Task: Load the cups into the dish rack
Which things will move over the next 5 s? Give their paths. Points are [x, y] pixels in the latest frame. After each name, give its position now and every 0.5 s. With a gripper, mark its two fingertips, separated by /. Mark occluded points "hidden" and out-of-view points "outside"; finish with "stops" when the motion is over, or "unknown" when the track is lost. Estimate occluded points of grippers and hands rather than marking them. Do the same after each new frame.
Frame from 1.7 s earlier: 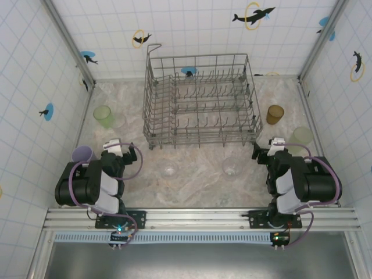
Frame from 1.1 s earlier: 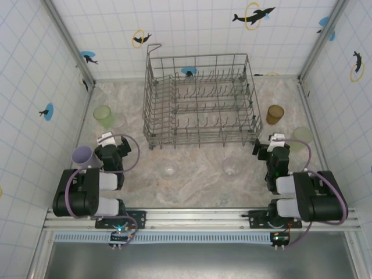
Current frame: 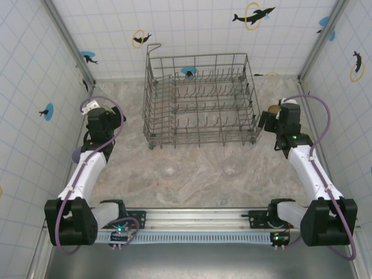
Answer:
pale green frosted cup: hidden hidden [299, 140] [299, 140] hidden hidden hidden hidden hidden [241, 87] [226, 88]
robot's left gripper: [99, 119]/[117, 108] [102, 112]/[121, 103] [105, 113]/[124, 105] [106, 114]/[125, 107] [107, 116]/[125, 108] [107, 116]/[126, 108] [107, 115]/[126, 108] [107, 106]/[125, 98] [108, 93]/[126, 85] [127, 90]/[143, 83] [142, 81]/[158, 75]
robot's right gripper: [264, 115]/[286, 119] [273, 113]/[295, 120] [285, 121]/[304, 129] [289, 128]/[295, 131] [292, 130]/[294, 131] [297, 122]/[297, 122] [297, 109]/[297, 109] [282, 95]/[283, 95] [260, 86]/[260, 86] [238, 88]/[239, 88] [224, 88]/[224, 88]

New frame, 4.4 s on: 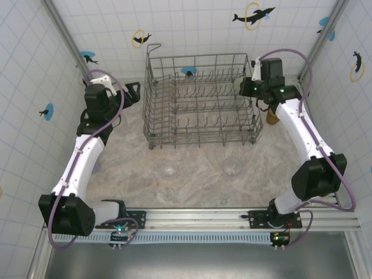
pale green frosted cup: [245, 87] [227, 89] [220, 86] [213, 82] [206, 79] [199, 79] [198, 80] [197, 79] [196, 75] [194, 72] [193, 69]
robot's left gripper: [122, 92]/[139, 84] [139, 83]/[155, 77] [156, 76]/[170, 69] [169, 75]/[180, 66] [180, 75]/[188, 64] [183, 76]/[190, 63] [192, 76]/[195, 68] [193, 77]/[197, 69] [189, 74]/[195, 67] [181, 67]/[191, 63] [191, 66]/[204, 65]
robot's right gripper: [241, 85]/[242, 85] [226, 89]/[227, 89] [219, 85]/[220, 85] [216, 81]/[217, 81] [210, 81]/[210, 82] [205, 79]/[205, 80] [200, 80]/[200, 80] [200, 81]/[202, 82] [217, 85]/[224, 86] [222, 96]/[236, 97] [228, 110]/[245, 110]

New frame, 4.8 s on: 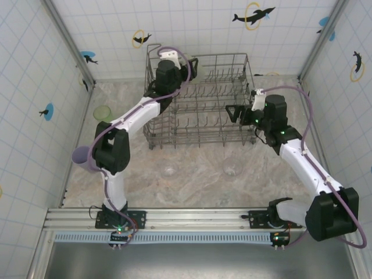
pale green frosted cup: [193, 69] hidden hidden hidden hidden hidden hidden hidden [192, 91] stops
robot's left gripper: [185, 63]/[197, 61] [189, 69]/[202, 70] [188, 71]/[201, 74] [188, 75]/[201, 78] [187, 81]/[199, 82] [187, 81]/[200, 84] [188, 84]/[200, 88] [182, 85]/[199, 90] [180, 79]/[199, 84] [175, 80]/[195, 84] [172, 81]/[193, 84]
robot's right gripper: [226, 107]/[244, 106] [229, 113]/[247, 112] [228, 119]/[246, 118] [228, 119]/[245, 118] [227, 119]/[244, 119] [228, 118]/[244, 118] [227, 118]/[244, 118] [227, 117]/[244, 118] [229, 113]/[246, 116] [231, 111]/[248, 114] [248, 96]/[267, 102]

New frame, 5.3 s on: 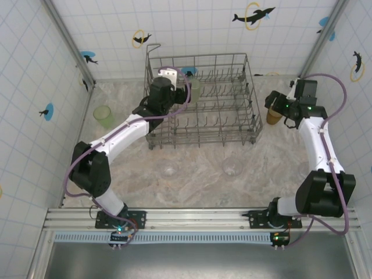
amber cup: [275, 115] [275, 115] [274, 114] [274, 113] [274, 111] [277, 101] [268, 80] [251, 73] [235, 77] [219, 81] [209, 80]
robot's left gripper: [170, 82]/[191, 85] [165, 91]/[186, 94] [163, 94]/[184, 97] [163, 95]/[184, 98] [163, 96]/[184, 99] [163, 96]/[184, 100] [165, 97]/[186, 101] [169, 95]/[189, 97] [172, 89]/[191, 88] [171, 84]/[185, 76] [181, 84]/[189, 73]
robot's right gripper: [266, 99]/[285, 108] [279, 107]/[291, 115] [281, 111]/[287, 116] [283, 113]/[283, 114] [283, 114]/[283, 114] [288, 102]/[288, 102] [281, 82]/[281, 82] [260, 73]/[260, 73] [241, 84]/[241, 84] [229, 86]/[229, 86] [217, 79]/[217, 79]

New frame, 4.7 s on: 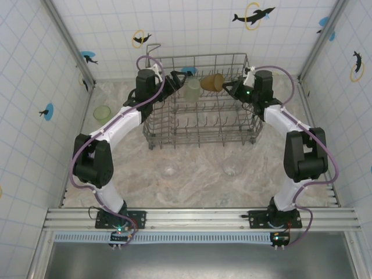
amber cup: [212, 83] [207, 79] [202, 75] [198, 75] [196, 75] [197, 75] [196, 79] [191, 86] [186, 90] [182, 95] [180, 100]
robot's left gripper: [175, 84]/[187, 75] [183, 82]/[190, 71] [188, 80]/[193, 69] [192, 80]/[195, 70] [193, 76]/[194, 68] [193, 74]/[193, 69] [191, 76]/[192, 71] [184, 83]/[189, 79] [176, 83]/[185, 80] [173, 88]/[183, 87] [174, 95]/[184, 95]
robot's right gripper: [223, 85]/[223, 85] [215, 75]/[215, 75] [211, 76]/[212, 77] [208, 78]/[208, 78] [205, 77]/[205, 77] [204, 76]/[204, 77] [204, 76]/[209, 81] [212, 88]/[223, 92] [222, 100]/[238, 102] [228, 106]/[246, 108] [229, 112]/[247, 114]

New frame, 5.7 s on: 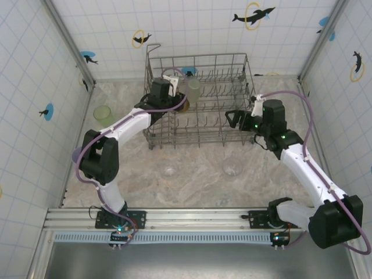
robot's left gripper: [175, 95]/[186, 97] [176, 100]/[186, 103] [173, 98]/[190, 102] [170, 90]/[189, 91] [154, 87]/[175, 85] [130, 93]/[150, 87] [115, 93]/[134, 84] [100, 101]/[117, 89] [89, 109]/[104, 96] [88, 122]/[102, 107] [89, 126]/[98, 111]
robot's right gripper: [226, 113]/[244, 115] [226, 114]/[243, 116] [226, 113]/[243, 115] [226, 114]/[243, 116] [226, 116]/[243, 118] [225, 117]/[242, 119] [225, 120]/[243, 122] stops

